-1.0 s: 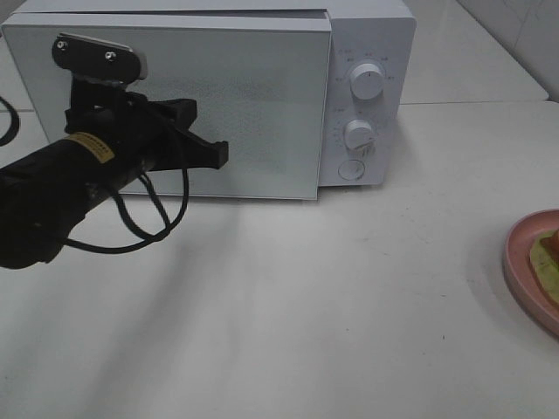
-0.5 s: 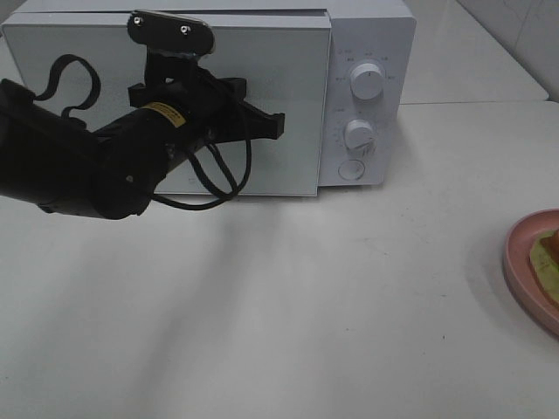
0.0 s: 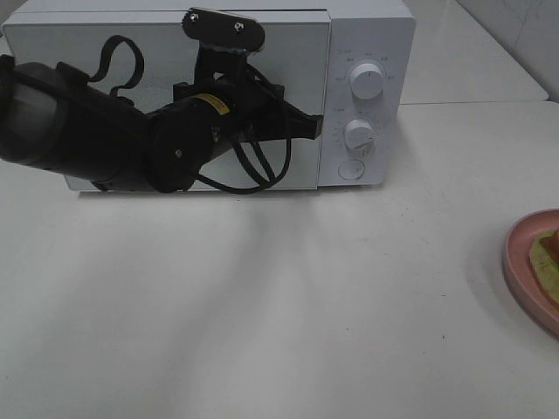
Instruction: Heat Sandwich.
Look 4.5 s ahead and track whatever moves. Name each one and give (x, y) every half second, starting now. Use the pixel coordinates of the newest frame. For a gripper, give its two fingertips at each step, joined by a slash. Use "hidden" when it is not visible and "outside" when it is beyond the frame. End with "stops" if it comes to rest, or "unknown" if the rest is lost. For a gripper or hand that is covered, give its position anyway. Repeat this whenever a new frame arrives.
black robot gripper: (269, 92)/(280, 93) (269, 93)/(280, 94) (224, 87)/(237, 89) (248, 198)/(277, 195) (116, 224)/(187, 227) outside outside outside outside outside

